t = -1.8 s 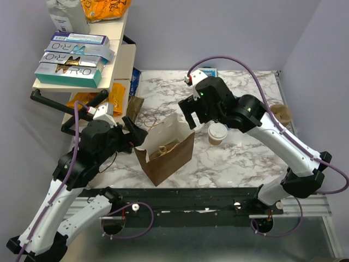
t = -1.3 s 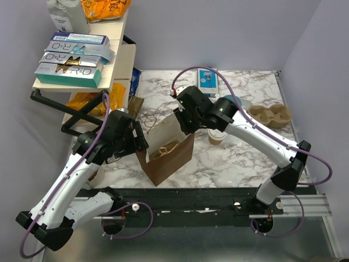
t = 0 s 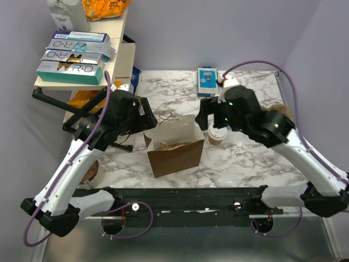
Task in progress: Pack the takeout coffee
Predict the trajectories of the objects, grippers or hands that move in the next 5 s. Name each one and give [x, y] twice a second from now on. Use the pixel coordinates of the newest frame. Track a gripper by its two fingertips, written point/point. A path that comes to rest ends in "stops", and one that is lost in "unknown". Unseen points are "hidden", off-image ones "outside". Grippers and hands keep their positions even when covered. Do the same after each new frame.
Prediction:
brown paper bag: [174, 145] [176, 145] [176, 145] [176, 145] [176, 145] [176, 145] [176, 145] [180, 143] [189, 143] [193, 142] [193, 142]
brown coffee cup with white lid: [217, 134] [217, 134] [217, 134] [217, 134] [218, 134] [221, 132] [223, 126] [228, 122] [239, 113] [241, 103] [236, 101]
robot's left gripper: [137, 126]/[156, 121] [137, 141]/[155, 136] [137, 142]/[154, 138] [137, 141]/[155, 137] [138, 141]/[156, 137] [138, 141]/[156, 137] [144, 139]/[157, 136] [157, 139]/[157, 139] [169, 133]/[169, 133] [162, 123]/[177, 126] [172, 95]/[185, 111]
robot's right gripper: [197, 118]/[217, 112] [212, 133]/[229, 123] [210, 138]/[218, 129] [211, 136]/[215, 132] [214, 134]/[215, 133] [217, 131]/[218, 130] [223, 125]/[224, 124] [229, 122]/[230, 121] [240, 115]/[242, 114] [246, 102]/[248, 101] [237, 105]/[239, 104]

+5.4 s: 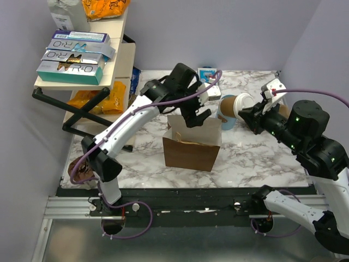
brown paper bag: [193, 142] [189, 138] [180, 136] [175, 137] [179, 135] [180, 135] [175, 139] stops
brown coffee cup with white lid: [237, 106] [240, 109] [238, 112] [236, 112] [234, 112] [233, 111] [231, 108] [214, 88] [181, 105] [171, 113] [171, 122]
robot's left gripper: [197, 106]/[202, 124] [198, 123]/[198, 123] [176, 114]/[176, 114] [154, 122]/[154, 122] [161, 120]/[161, 120] [166, 118]/[166, 118] [156, 126]/[159, 123] [147, 133]/[163, 121] [142, 126]/[158, 115] [136, 130]/[152, 120] [141, 130]/[155, 122]
robot's right gripper: [240, 111]/[242, 110] [243, 114]/[245, 113] [241, 114]/[242, 113] [239, 115]/[241, 115] [237, 115]/[239, 114] [237, 115]/[239, 114] [235, 112]/[237, 111] [221, 93]/[222, 92] [182, 107]/[184, 106] [171, 114]/[172, 112] [168, 124]/[169, 123]

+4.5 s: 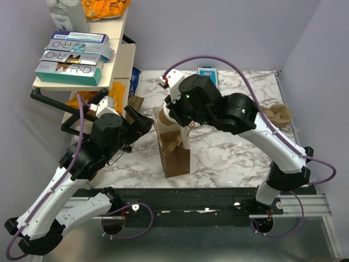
brown coffee cup with white lid: [171, 113] [171, 122] [171, 129] [171, 130] [171, 132] [172, 134] [172, 135] stops
robot's left gripper: [136, 130]/[152, 120] [141, 130]/[155, 122] [153, 123]/[153, 123] [155, 127]/[155, 127] stops
robot's right gripper: [171, 114]/[172, 112] [168, 124]/[169, 123] [169, 127]/[170, 126] [167, 129]/[168, 128] [166, 133]/[167, 132] [167, 134]/[168, 133] [166, 136]/[166, 135] [167, 137]/[168, 136] [168, 138]/[168, 137] [167, 138]/[168, 137] [168, 141]/[172, 136]

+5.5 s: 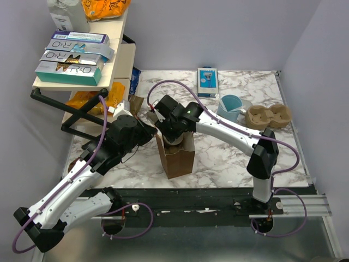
white wrapped straw: [235, 110] [235, 110] hidden [235, 110] hidden hidden hidden [230, 108] [228, 105] [193, 111] [174, 130]
robot's left gripper: [156, 129]/[156, 129] [158, 128]/[158, 128] [157, 128]/[159, 126] [148, 126]/[164, 118] [134, 124]/[150, 118] [126, 130]/[143, 123] [124, 129]/[141, 122] [125, 130]/[142, 123] [125, 130]/[142, 123] [126, 132]/[143, 125] [125, 135]/[142, 128]
robot's right gripper: [168, 140]/[174, 134] [163, 131]/[171, 123] [160, 108]/[174, 95] [213, 83]/[235, 77] [213, 101]/[231, 97] [216, 103]/[224, 101] [220, 100]/[221, 100] [229, 94]/[229, 94] [247, 78]/[247, 78] [211, 100]/[211, 100] [187, 121]/[187, 121]

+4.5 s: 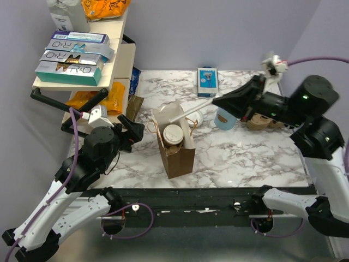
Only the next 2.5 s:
white wrapped straw: [193, 111] [174, 130] [185, 118] [182, 121] [182, 134] [182, 134]
robot's left gripper: [126, 132]/[143, 125] [125, 135]/[142, 128] [126, 135]/[143, 128] [126, 136]/[143, 128] [127, 136]/[145, 129] [126, 142]/[144, 134]
robot's right gripper: [211, 100]/[211, 100] [187, 121]/[187, 121] [204, 111]/[204, 111] [191, 115]/[191, 115] [186, 132]/[195, 115] [231, 100]/[250, 102]

